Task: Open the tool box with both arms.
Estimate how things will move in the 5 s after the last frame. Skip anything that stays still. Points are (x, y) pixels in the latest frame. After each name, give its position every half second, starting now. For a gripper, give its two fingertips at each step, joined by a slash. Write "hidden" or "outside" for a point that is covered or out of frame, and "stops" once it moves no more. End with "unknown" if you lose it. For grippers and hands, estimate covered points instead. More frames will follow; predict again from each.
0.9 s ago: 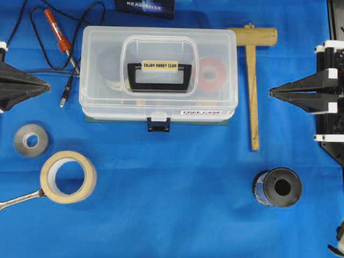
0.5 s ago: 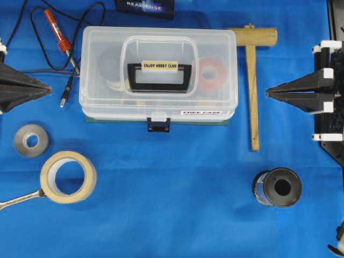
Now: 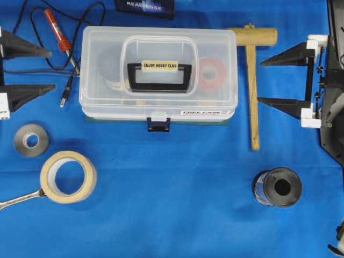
clear plastic toolbox lid with black handle: (159, 70) (159, 70) (159, 70) (159, 70) (159, 69) (159, 60) (159, 48) (159, 35) (159, 17) (160, 9) (161, 7)
robot's left gripper: (48, 50)/(53, 90) (49, 51)/(59, 87) (68, 51)/(79, 85) (73, 48)/(84, 83) (74, 46)/(85, 81) (69, 33)/(82, 68) (63, 14)/(79, 49) (60, 2)/(79, 36) outside outside outside
robot's right gripper: (260, 103)/(264, 62) (253, 94)/(262, 58) (241, 93)/(250, 59) (237, 89)/(246, 55) (235, 87)/(244, 52) (236, 74)/(247, 38) (239, 55)/(254, 19) (241, 43)/(257, 8) (243, 12)/outside (241, 3)/outside outside

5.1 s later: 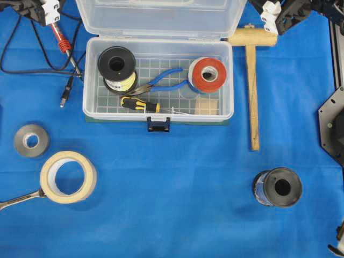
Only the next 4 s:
robot's left gripper: outside outside outside outside (61, 33)/(74, 69) (68, 79)/(69, 118) (49, 85)/(48, 126) (43, 86)/(41, 127) (42, 86)/(41, 126)
robot's right gripper: outside outside outside outside (246, 72)/(258, 36) (246, 127)/(247, 89) (272, 128)/(272, 89) (276, 130)/(276, 94) (276, 130)/(276, 94)

